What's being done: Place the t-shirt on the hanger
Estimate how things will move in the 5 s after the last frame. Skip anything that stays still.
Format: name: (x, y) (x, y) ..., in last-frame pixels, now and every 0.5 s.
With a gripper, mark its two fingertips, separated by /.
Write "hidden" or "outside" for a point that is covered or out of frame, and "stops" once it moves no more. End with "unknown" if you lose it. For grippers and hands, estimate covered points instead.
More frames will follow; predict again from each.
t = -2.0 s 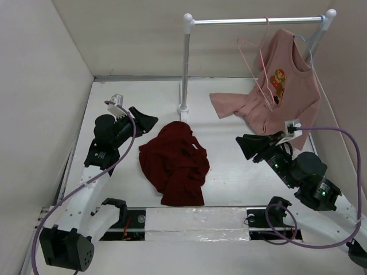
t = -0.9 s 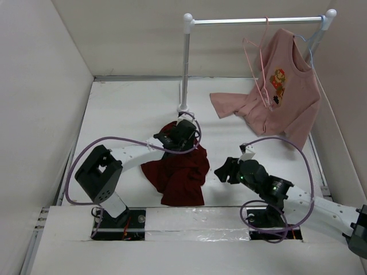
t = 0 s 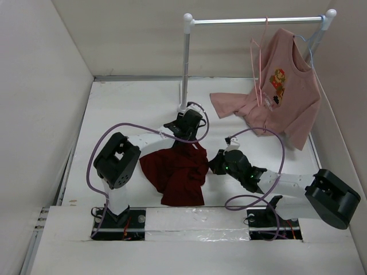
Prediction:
dark red t-shirt: (175, 163) (175, 163) (175, 163) (175, 163) (175, 162) (175, 161) (180, 152) (183, 146) (177, 160) (178, 166) (182, 170)
robot's left gripper: (181, 129)/(190, 133) (185, 129)/(190, 131) (187, 127)/(190, 129) (187, 129)/(190, 131) (187, 129)/(189, 129) (183, 123)/(186, 124) (174, 115)/(177, 115) (130, 80)/(133, 79) (171, 85)/(174, 85) (189, 119)/(192, 120) (194, 121)/(196, 121)
robot's right gripper: (207, 163)/(207, 163) (211, 167)/(211, 167) (207, 169)/(215, 169) (201, 165)/(207, 164) (203, 164)/(204, 164) (202, 160)/(208, 160) (204, 149)/(204, 149) (168, 138)/(168, 138) (198, 154)/(198, 154) (207, 169)/(218, 167) (236, 100)/(236, 100)

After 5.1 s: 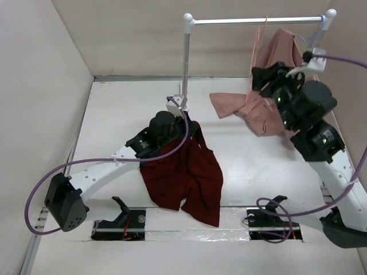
dark red t-shirt: (183, 171) (183, 171) (183, 171) (183, 171) (183, 171) (182, 168) (180, 164) (178, 159) (178, 160) (174, 154) (170, 147)
pink wire hanger: (255, 58) (254, 58) (255, 57) (259, 57) (265, 60) (252, 90) (230, 136) (226, 155) (218, 145) (203, 133) (188, 123)
robot's left gripper: (195, 125)/(197, 125) (194, 127)/(196, 128) (194, 126)/(196, 127) (194, 127)/(197, 127) (194, 127)/(197, 127) (187, 119)/(190, 119) (182, 104)/(184, 104) (183, 103)/(185, 103) (187, 107)/(189, 107) (187, 100)/(190, 101) (187, 104)/(189, 105)
robot's right gripper: (253, 66)/(264, 68) (254, 55)/(268, 58) (252, 54)/(264, 57) (259, 55)/(259, 55) (268, 51)/(268, 51) (248, 87)/(248, 87) (240, 142)/(240, 142) (226, 152)/(226, 152) (217, 142)/(217, 142) (194, 133)/(194, 133) (183, 119)/(183, 119)

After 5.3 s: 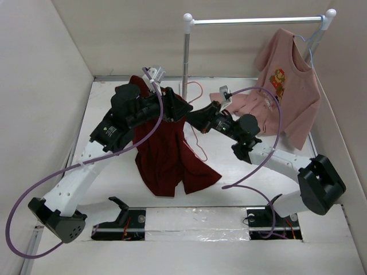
dark red t-shirt: (167, 143) (169, 139) (171, 136) stops
pink wire hanger: (179, 116) (186, 116) (191, 116) (193, 117) (192, 118) (192, 118) (193, 121) (197, 125) (199, 121) (193, 118) (188, 117)
robot's left gripper: (184, 103)/(193, 106) (163, 94)/(177, 97) (151, 101)/(167, 97) (162, 96)/(170, 95) (158, 98)/(170, 96) (166, 97)/(171, 96) (165, 90)/(167, 90) (170, 71)/(173, 71) (171, 82)/(174, 82) (156, 80)/(158, 81) (151, 77)/(154, 77)
robot's right gripper: (182, 115)/(182, 115) (194, 116)/(194, 116) (199, 116)/(199, 116) (198, 119)/(198, 119) (198, 119)/(198, 119) (197, 120)/(197, 120) (196, 122)/(196, 122) (196, 130)/(196, 130) (196, 121)/(196, 121) (198, 120)/(198, 120) (190, 121)/(190, 121)

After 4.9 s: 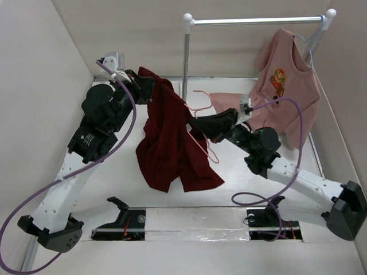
dark red t-shirt: (173, 136) (172, 135) (172, 135) (171, 135) (170, 133) (170, 133) (170, 133) (170, 133) (169, 131) (167, 130) (167, 128)
pink wire hanger: (189, 115) (187, 113) (186, 111) (183, 113) (179, 111) (176, 110) (175, 109) (175, 110) (173, 106) (171, 103) (172, 103)
robot's left gripper: (152, 78)/(155, 77) (155, 79)/(161, 79) (169, 93)/(181, 94) (178, 100)/(186, 99) (180, 100)/(182, 100) (177, 105)/(179, 104) (177, 105)/(179, 105) (177, 106)/(179, 105) (176, 102)/(177, 102) (173, 98)/(174, 97) (175, 92)/(176, 91)
robot's right gripper: (192, 119)/(192, 119) (191, 117)/(191, 117) (190, 113)/(190, 113) (186, 117)/(186, 117) (178, 119)/(178, 119) (178, 125)/(184, 118) (201, 131)/(203, 130) (192, 142)/(198, 135) (186, 149)/(186, 149) (192, 157)/(192, 157) (192, 169)/(192, 169)

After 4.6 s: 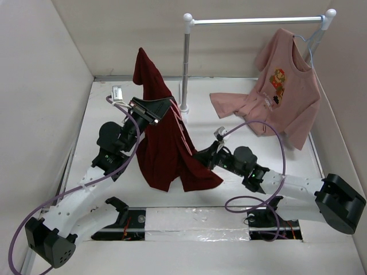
dark red t-shirt: (167, 129) (166, 128) (168, 131) (169, 141) (170, 149) stops
pink wire hanger: (170, 103) (173, 103) (175, 109) (173, 120) (173, 130) (173, 131) (174, 132) (179, 133) (183, 134) (186, 136) (188, 136)
robot's left gripper: (171, 97)/(172, 96) (175, 92)/(176, 91) (176, 96)/(178, 95) (174, 114)/(175, 113) (176, 127)/(177, 126) (175, 128)/(176, 127) (176, 128)/(177, 128) (167, 120)/(174, 117) (165, 116)/(172, 113) (162, 103)/(170, 100) (169, 99)/(171, 99)
robot's right gripper: (191, 155)/(191, 155) (192, 170)/(192, 170) (189, 163)/(189, 163) (174, 170)/(174, 170) (177, 164)/(177, 164) (173, 161)/(179, 158) (176, 157)/(176, 157) (181, 158)/(181, 158) (184, 158)/(184, 158) (188, 160)/(188, 160) (190, 159)/(190, 159)

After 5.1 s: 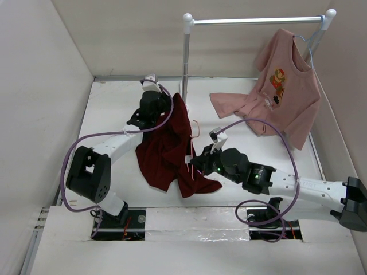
dark red t-shirt: (171, 151) (173, 153) (174, 154) (174, 153) (173, 152) (186, 152) (202, 150) (213, 143) (221, 147) (221, 158) (221, 158)
pink wire hanger: (189, 136) (192, 140) (195, 138) (195, 138) (192, 143) (199, 123) (209, 107) (227, 97) (242, 105) (244, 128) (244, 128)
robot's left gripper: (168, 97)/(170, 97) (159, 92)/(161, 92) (165, 109)/(174, 109) (176, 101)/(177, 102) (159, 86)/(161, 86) (152, 89)/(154, 88) (153, 92)/(159, 90) (158, 95)/(164, 93) (163, 105)/(167, 105) (164, 123)/(169, 124) (168, 127)/(173, 128)
robot's right gripper: (191, 160)/(191, 160) (195, 163)/(195, 163) (198, 163)/(198, 163) (198, 163)/(198, 163) (199, 167)/(199, 167) (208, 157)/(208, 157) (222, 125)/(222, 125) (242, 110)/(242, 110) (281, 63)/(281, 63) (260, 98)/(260, 98) (265, 138)/(269, 141)

